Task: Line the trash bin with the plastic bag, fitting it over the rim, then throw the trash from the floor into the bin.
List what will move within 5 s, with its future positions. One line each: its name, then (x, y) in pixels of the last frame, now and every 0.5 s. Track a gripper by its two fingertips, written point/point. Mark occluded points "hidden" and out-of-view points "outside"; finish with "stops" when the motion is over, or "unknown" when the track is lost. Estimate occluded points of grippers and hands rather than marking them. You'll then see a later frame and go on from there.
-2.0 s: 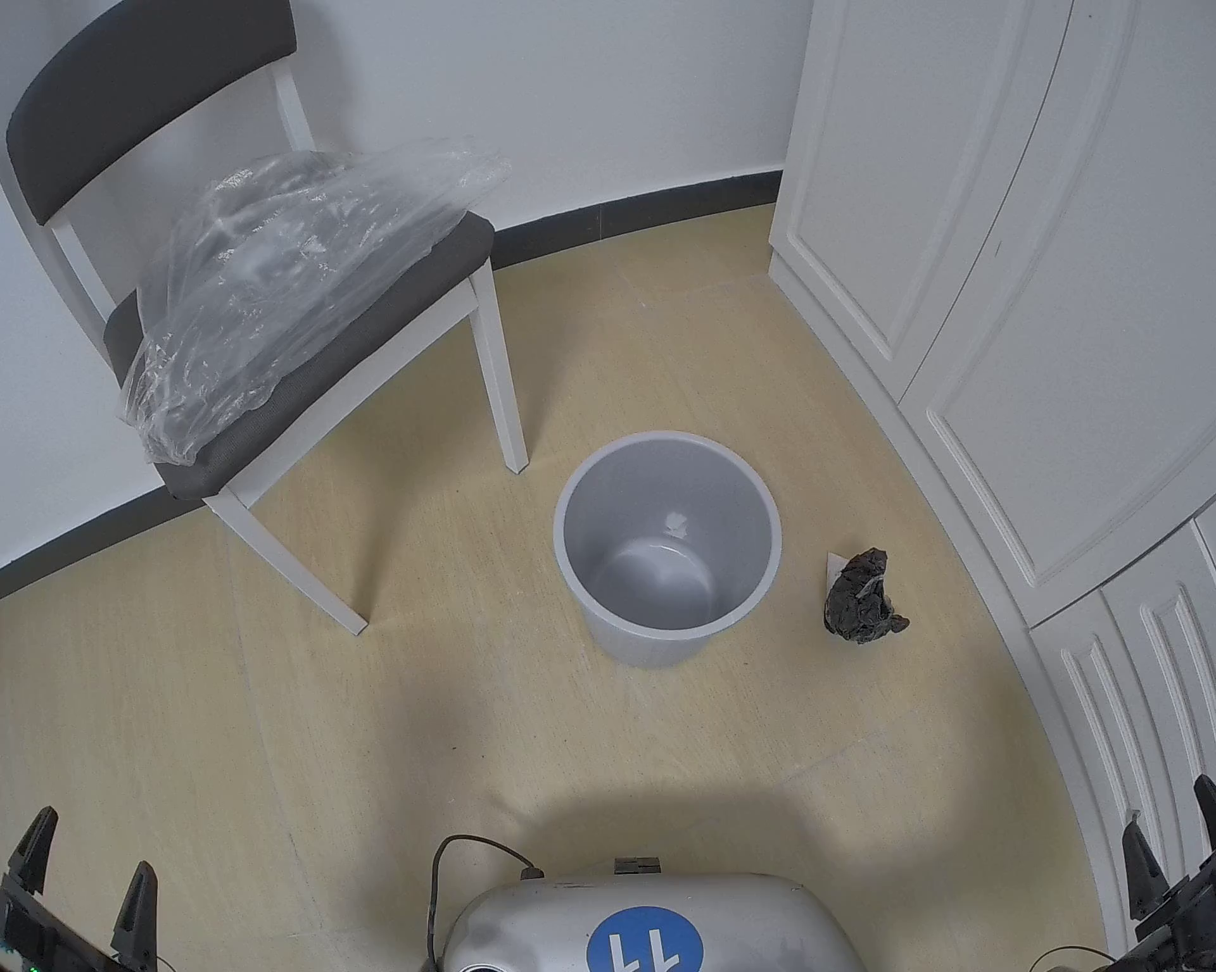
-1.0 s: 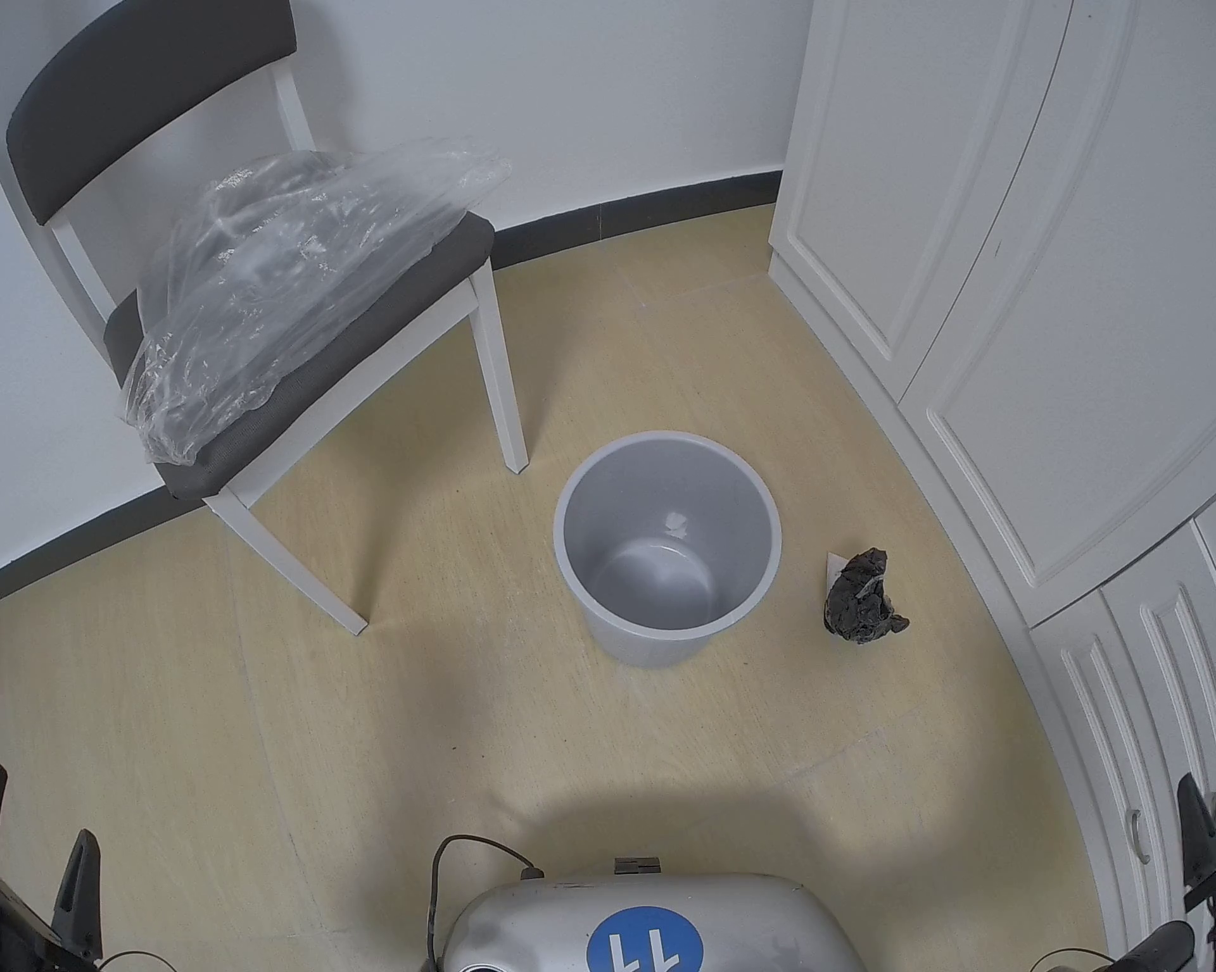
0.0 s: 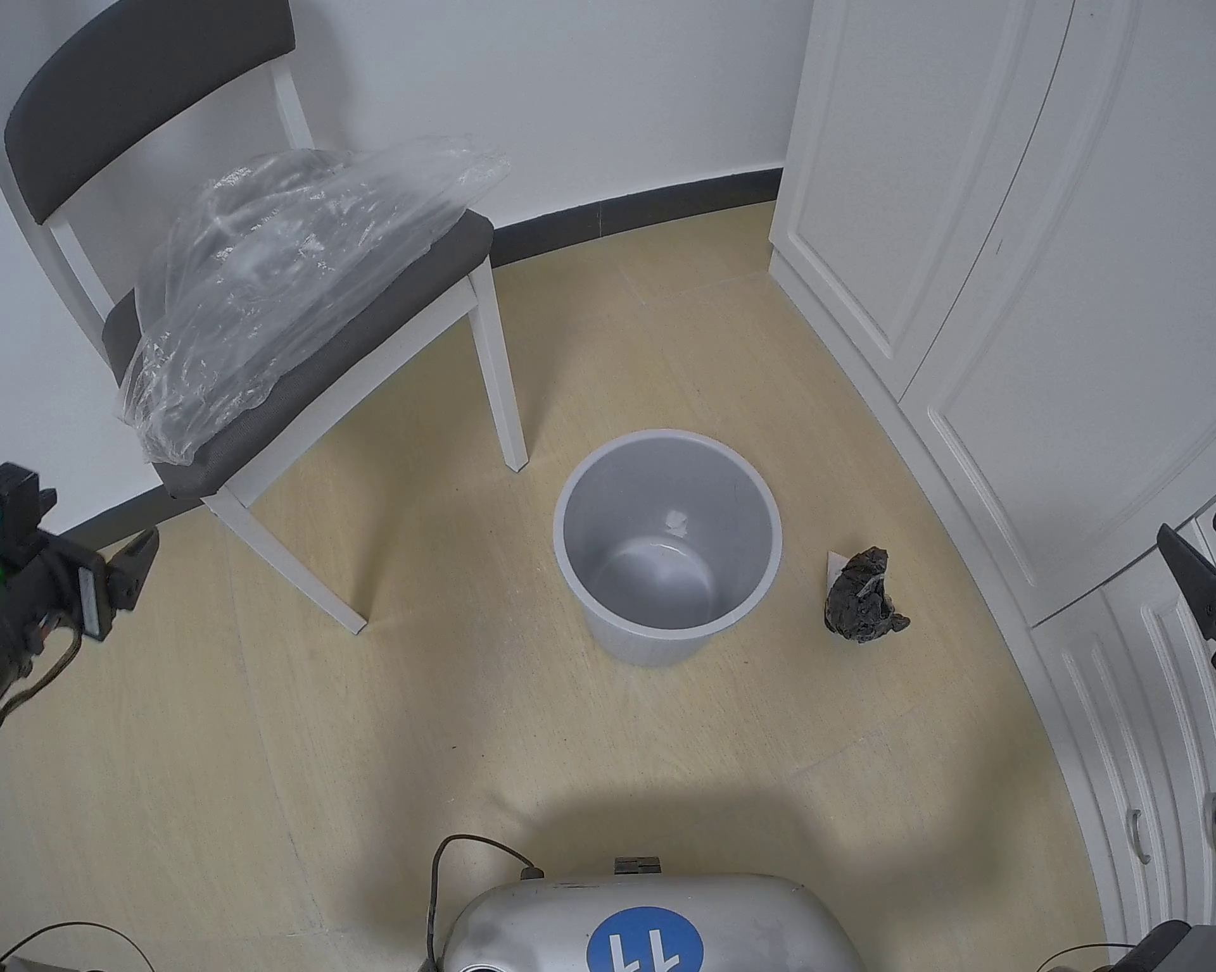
clear plastic bag: (285, 277) (285, 277) (285, 271) (287, 272) (289, 273) (346, 283) (403, 292) (498, 412) (498, 489) (498, 484) (483, 462)
robot's left gripper: (57, 500)/(153, 535) (95, 430)/(190, 451) (84, 419)/(174, 431) (104, 413)/(173, 415) (162, 418)/(167, 418) (230, 358)/(236, 358) (332, 299)/(340, 301) (370, 358)/(378, 364) (388, 301)/(396, 307) (390, 294)/(399, 301) (376, 311)/(385, 320)
robot's right gripper: (1166, 532)/outside (1162, 524)/(1214, 512) (1162, 525)/(1213, 512) (1165, 521)/outside (1148, 522)/(1195, 513) (1058, 447)/(1112, 458) (925, 469)/(990, 492) (915, 497)/(977, 512) (880, 629)/(950, 619) (857, 589)/(924, 595) (800, 534)/(868, 548)

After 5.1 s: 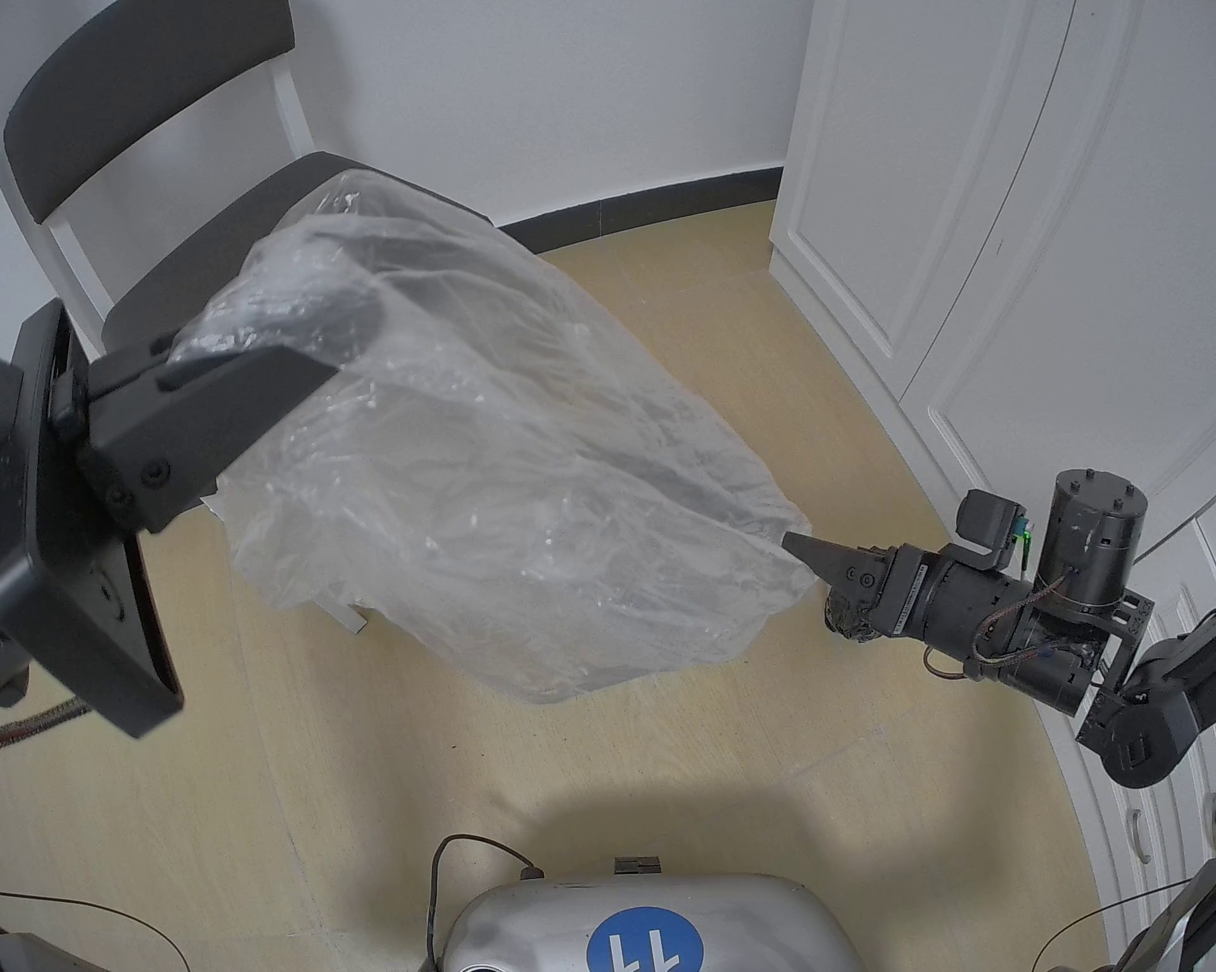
clear plastic bag: (479, 458) (460, 446) (467, 449) (475, 452) (441, 389) (448, 383) (475, 389) (572, 511) (651, 538) (670, 551) (665, 581)
robot's left gripper: (375, 306)/(384, 314) (388, 267)/(397, 275) (398, 272)/(408, 281) (406, 295)/(416, 305) (390, 102)/(399, 105) (373, 77)/(381, 79) (385, 143)/(394, 147) (381, 514)/(388, 521) (445, 571)/(452, 575) (413, 578)/(419, 581) (399, 565)/(405, 568)
robot's right gripper: (791, 541)/(860, 554) (767, 549)/(825, 564) (741, 560)/(801, 574) (754, 537)/(809, 550) (729, 610)/(791, 606) (723, 593)/(782, 598) (753, 588)/(760, 589) (804, 535)/(807, 537) (870, 502)/(873, 502) (934, 549)/(938, 548) (953, 568)/(957, 566)

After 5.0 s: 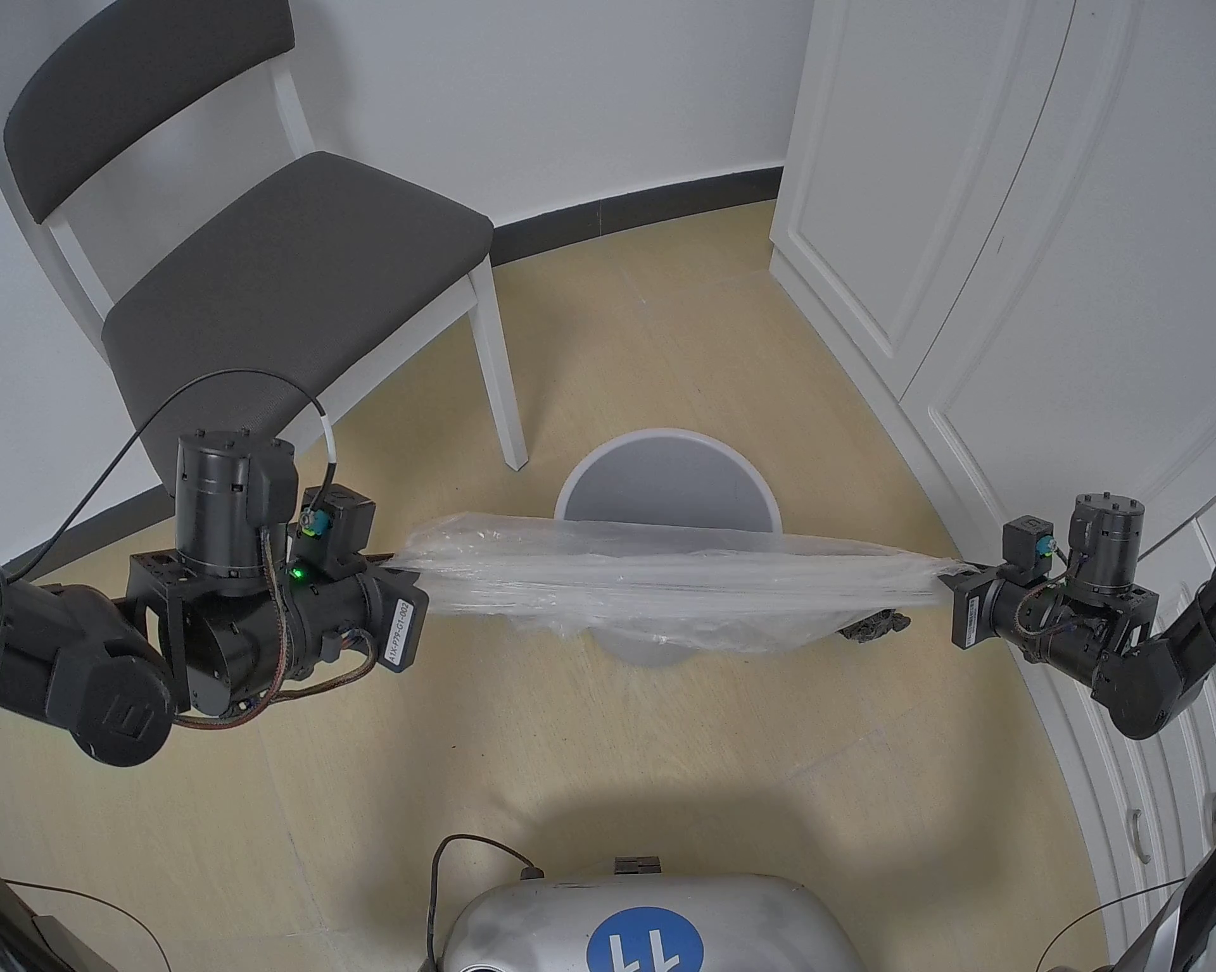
clear plastic bag: (665, 581) (695, 537) (725, 541) (745, 549) (726, 537) (707, 539) (692, 518) (680, 568) (673, 583) (669, 573) (673, 583)
robot's left gripper: (399, 565)/(405, 568) (545, 508)/(551, 511) (723, 508)/(729, 511) (743, 488)/(749, 489) (668, 476)/(673, 476) (595, 482)/(599, 482) (484, 519)/(488, 520) (461, 582)/(465, 584) (453, 608)/(457, 609) (494, 581)/(499, 582) (499, 588)/(504, 589)
robot's right gripper: (953, 568)/(957, 566) (913, 489)/(916, 488) (818, 484)/(821, 484) (822, 485)/(825, 485) (822, 469)/(825, 470) (841, 494)/(844, 496) (924, 505)/(927, 505) (911, 560)/(914, 560) (898, 591)/(902, 590) (868, 572)/(871, 571) (858, 591)/(871, 588)

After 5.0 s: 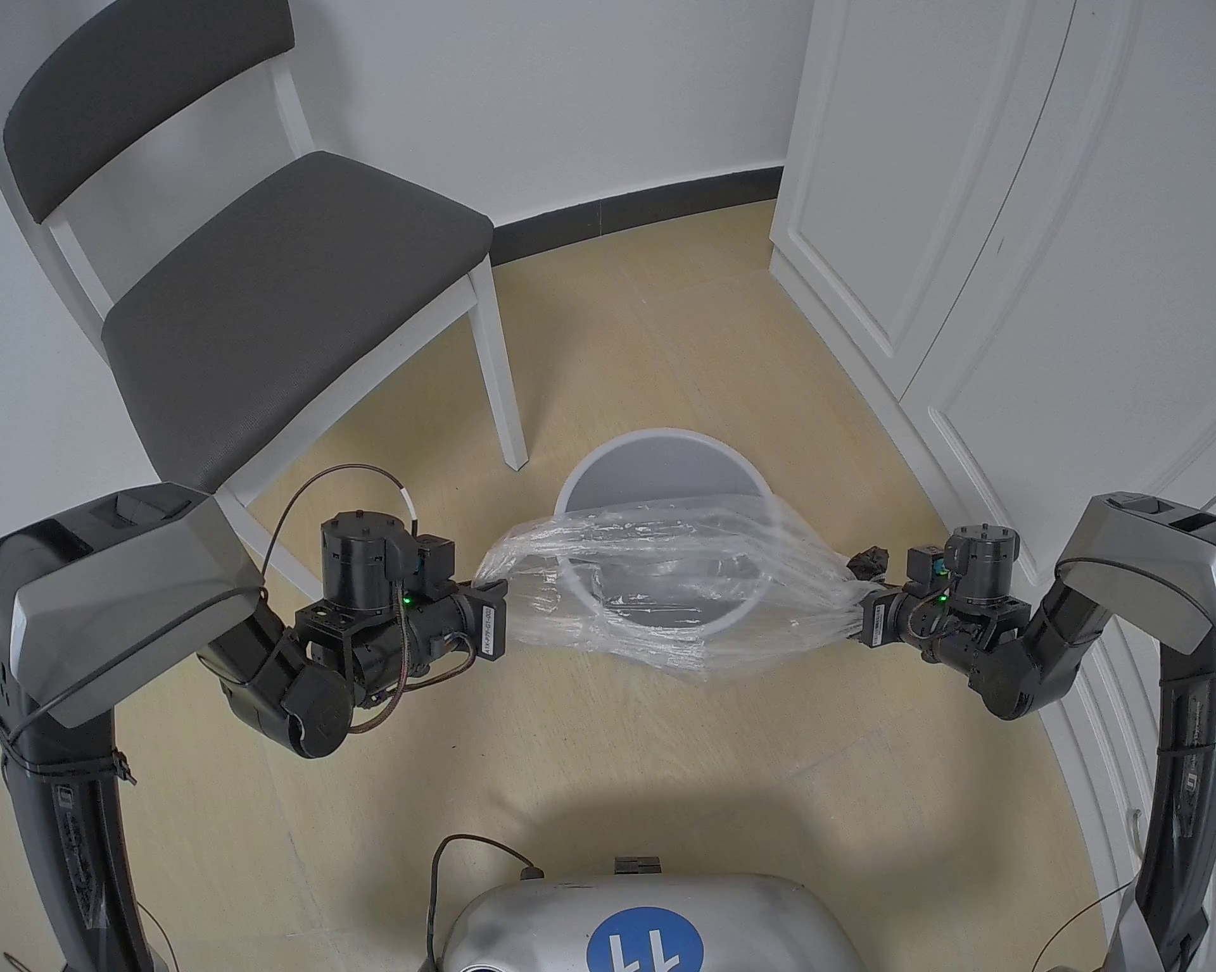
robot's left gripper: (499, 588)/(504, 589) (499, 585)/(504, 586) (499, 591)/(504, 593) (484, 600)/(489, 601) (496, 601)/(501, 602) (524, 584)/(528, 585) (528, 576)/(533, 576) (517, 581)/(523, 582) (463, 580)/(553, 593) (462, 575)/(552, 588) (458, 572)/(548, 584)
robot's right gripper: (858, 591)/(871, 588) (854, 600)/(912, 570) (906, 592)/(943, 561) (929, 592)/(950, 576) (936, 588)/(948, 581) (850, 559)/(868, 531) (837, 482)/(898, 469) (821, 545)/(900, 512) (715, 548)/(787, 477) (681, 570)/(748, 501) (694, 599)/(757, 521)

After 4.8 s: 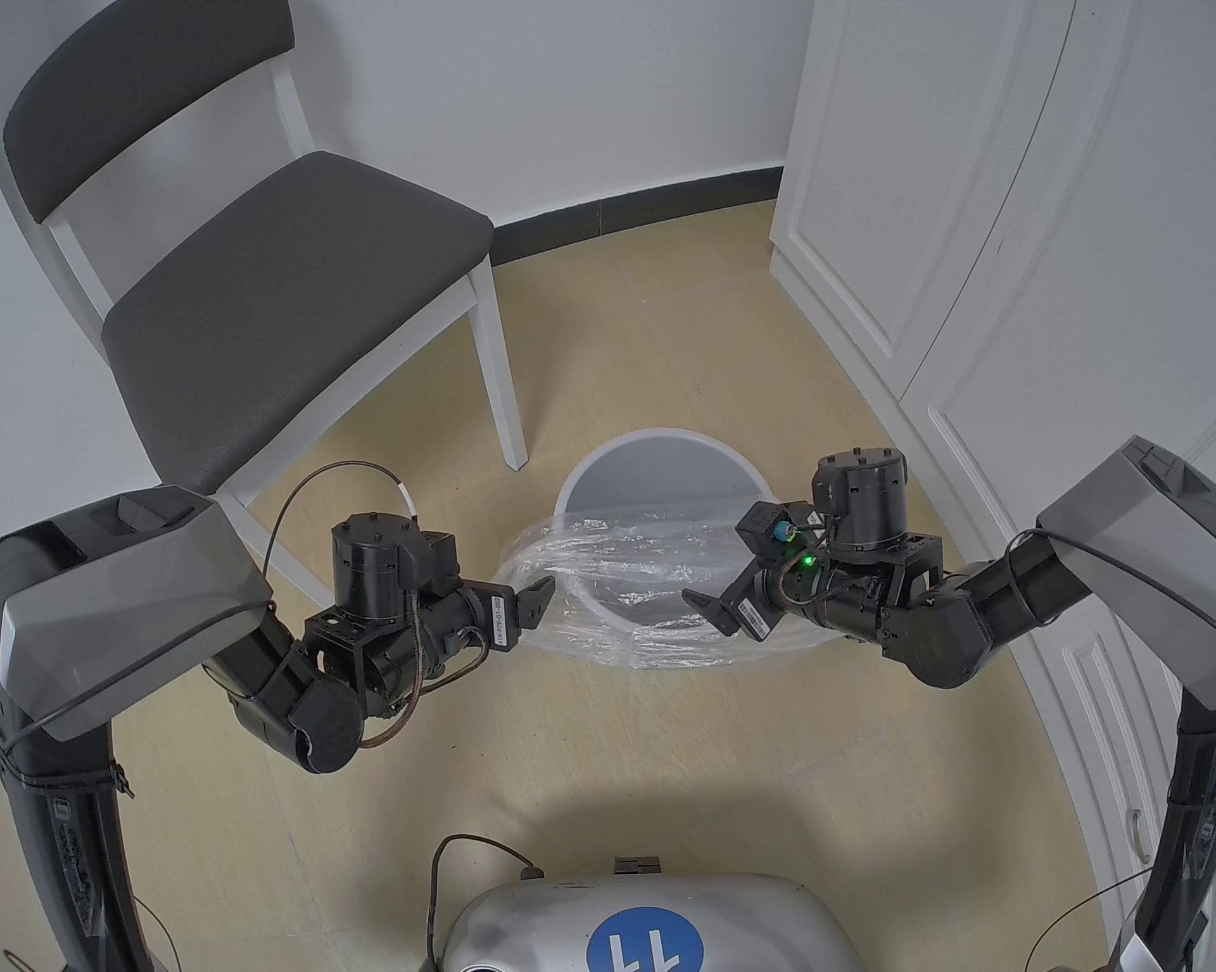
clear plastic bag: (686, 585) (686, 582) (685, 572) (682, 549) (679, 527) (678, 526) (678, 526) (669, 526) (666, 528) stops
robot's left gripper: (458, 573)/(548, 586) (459, 571)/(549, 584) (461, 566)/(551, 578) (465, 554)/(555, 566) (486, 519)/(580, 527) (510, 521)/(605, 533) (478, 458)/(566, 457) (442, 450)/(523, 440) (463, 446)/(545, 428) (483, 462)/(562, 447) (468, 482)/(545, 466)
robot's right gripper: (690, 592)/(754, 517) (699, 584)/(762, 509) (730, 478)/(734, 475) (703, 396)/(707, 394) (670, 382)/(718, 370) (654, 437)/(737, 405) (752, 455)/(833, 418) (794, 467)/(870, 440) (789, 417)/(864, 415) (780, 450)/(845, 463) (782, 469)/(846, 483)

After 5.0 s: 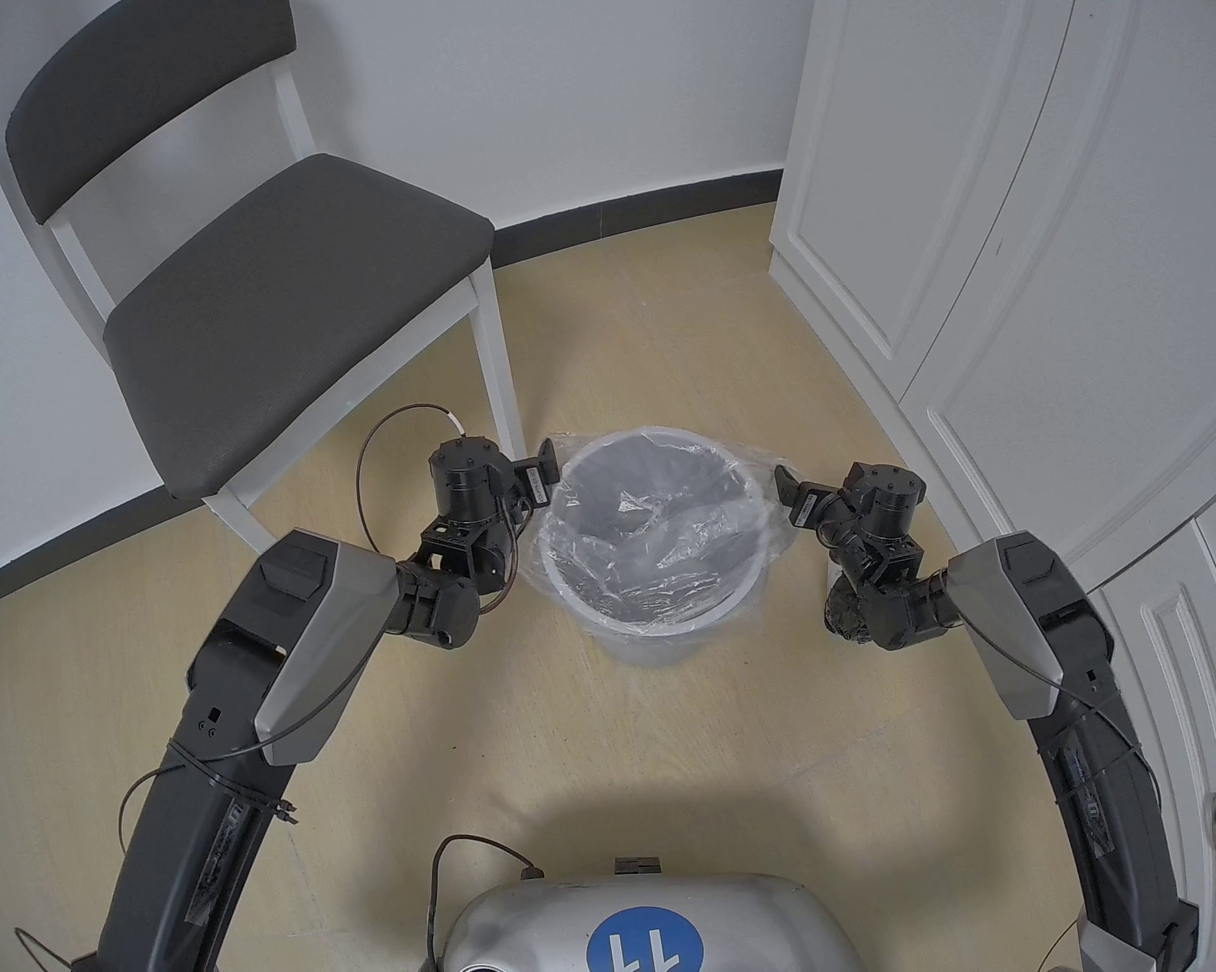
clear plastic bag: (659, 533) (667, 554) (673, 575) (676, 596) (669, 602) stops
gray trash bin: (656, 543) (666, 552) (671, 563) (671, 575) stops
robot's left gripper: (468, 482)/(545, 466) (448, 526)/(530, 514) (458, 575)/(546, 573) (477, 618)/(560, 618) (463, 634)/(541, 633) (428, 653)/(514, 656) (394, 651)/(489, 656) (386, 636)/(485, 642) (383, 627)/(481, 631) (385, 612)/(484, 614) (351, 615)/(451, 617)
robot's right gripper: (782, 469)/(846, 483) (782, 518)/(854, 517) (786, 587)/(860, 576) (767, 647)/(837, 632) (760, 664)/(829, 649) (762, 682)/(837, 650) (839, 670)/(918, 616) (880, 553)/(950, 550) (850, 576)/(904, 598) (858, 603)/(867, 606) (886, 614)/(890, 614)

